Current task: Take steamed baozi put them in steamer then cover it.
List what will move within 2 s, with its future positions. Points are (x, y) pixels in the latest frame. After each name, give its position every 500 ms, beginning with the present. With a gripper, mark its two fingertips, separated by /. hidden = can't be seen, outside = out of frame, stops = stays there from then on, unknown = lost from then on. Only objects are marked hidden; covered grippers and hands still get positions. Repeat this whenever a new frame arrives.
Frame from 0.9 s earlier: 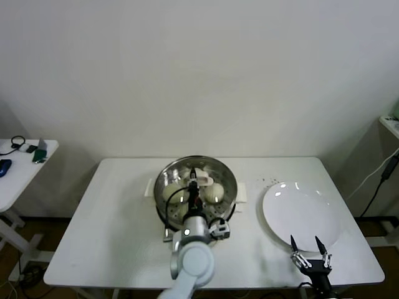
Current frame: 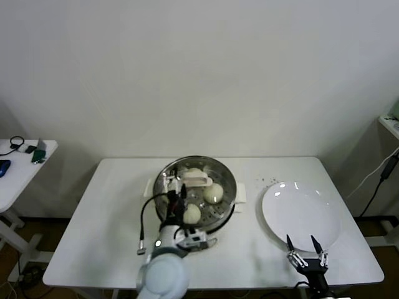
robot's left gripper: (177, 166)/(185, 185) (133, 175)/(155, 189) (101, 198)/(128, 202) (92, 212)/(118, 212) (89, 216)/(116, 215)

